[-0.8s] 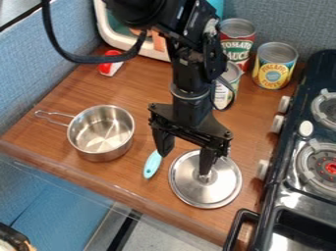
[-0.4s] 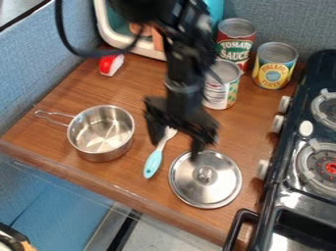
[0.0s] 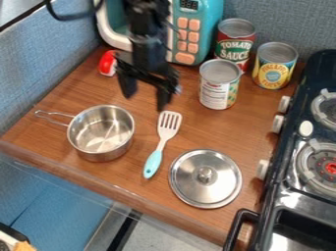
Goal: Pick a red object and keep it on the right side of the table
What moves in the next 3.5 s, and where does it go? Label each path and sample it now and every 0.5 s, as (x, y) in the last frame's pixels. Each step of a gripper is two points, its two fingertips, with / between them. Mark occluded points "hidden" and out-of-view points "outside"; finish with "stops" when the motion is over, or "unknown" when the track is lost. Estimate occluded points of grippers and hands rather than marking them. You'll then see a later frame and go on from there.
red and white toy sushi: (111, 63) (111, 63) (111, 63) (111, 63) (111, 65) (126, 56) (174, 80) (217, 111)
black robot gripper: (128, 97)/(161, 111) (111, 74)/(140, 84) (94, 50)/(120, 58) (98, 58)/(121, 67) (102, 69)/(121, 76) (117, 61)/(138, 67) (163, 85)/(186, 91) (205, 115)/(229, 123)

